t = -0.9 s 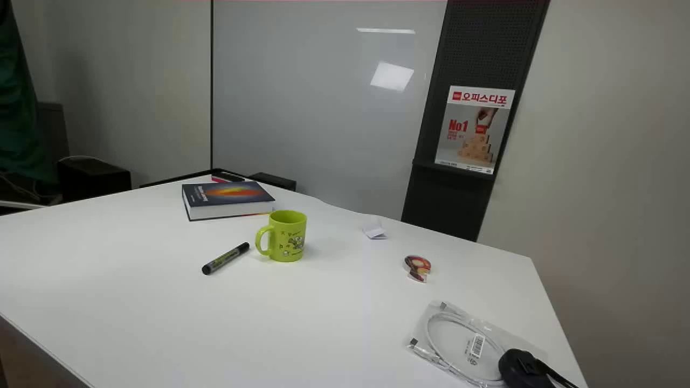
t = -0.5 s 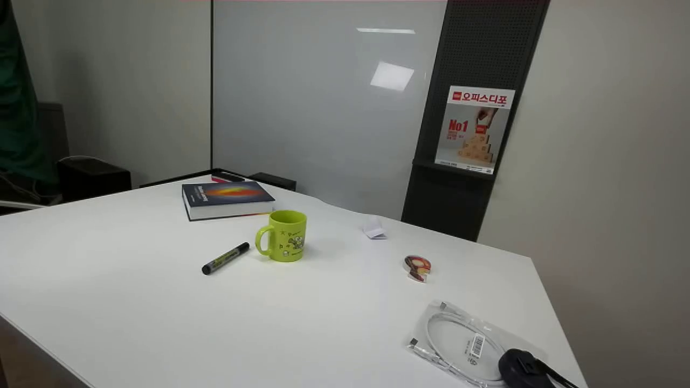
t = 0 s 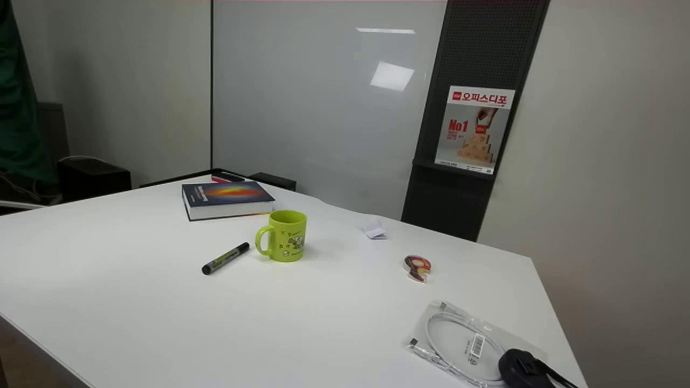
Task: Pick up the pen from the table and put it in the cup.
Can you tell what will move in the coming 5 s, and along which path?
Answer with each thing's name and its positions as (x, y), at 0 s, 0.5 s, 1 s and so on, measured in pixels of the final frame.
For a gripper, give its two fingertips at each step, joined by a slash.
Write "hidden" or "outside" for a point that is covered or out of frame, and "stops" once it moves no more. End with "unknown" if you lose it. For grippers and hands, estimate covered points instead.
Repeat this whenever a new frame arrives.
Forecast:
black two-finger gripper: outside outside outside (181, 69)/(204, 77) (186, 121)/(218, 130) (192, 168)/(230, 181) (202, 188)/(240, 202) (209, 197)/(246, 209) (208, 221)/(245, 233) (210, 243)/(242, 255) (220, 260)/(236, 267)

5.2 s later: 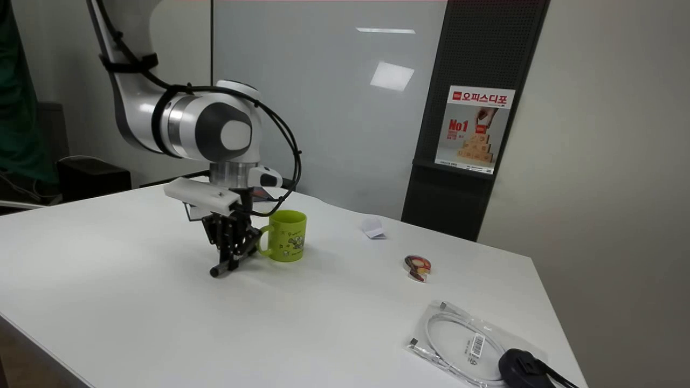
black marker pen: (233, 262) (215, 247) (195, 187) (219, 153) (250, 151) (258, 164) (261, 173) (263, 183) (265, 192) (273, 208) (280, 223)
black two-finger gripper: (224, 266)/(233, 269) (204, 251)/(213, 254) (184, 189)/(192, 193) (210, 153)/(216, 157) (240, 150)/(247, 155) (248, 162)/(254, 166) (250, 170)/(256, 175) (252, 178)/(257, 183) (253, 185)/(259, 192) (253, 183)/(263, 199) (253, 180)/(268, 205)

